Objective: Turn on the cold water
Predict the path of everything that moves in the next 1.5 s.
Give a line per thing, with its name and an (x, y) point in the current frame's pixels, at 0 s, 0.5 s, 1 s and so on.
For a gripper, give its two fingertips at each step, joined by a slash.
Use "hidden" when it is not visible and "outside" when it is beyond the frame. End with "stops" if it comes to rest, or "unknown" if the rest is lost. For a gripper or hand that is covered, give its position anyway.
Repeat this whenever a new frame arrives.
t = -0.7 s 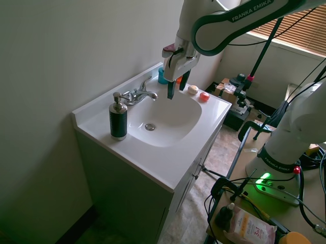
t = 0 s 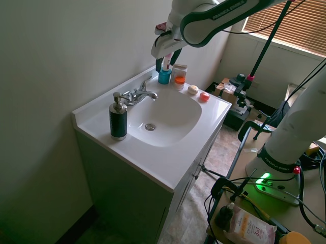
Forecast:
robot gripper: (158, 72)/(171, 65) (144, 75)/(156, 68) (147, 81)/(159, 73) (157, 90)/(170, 82)

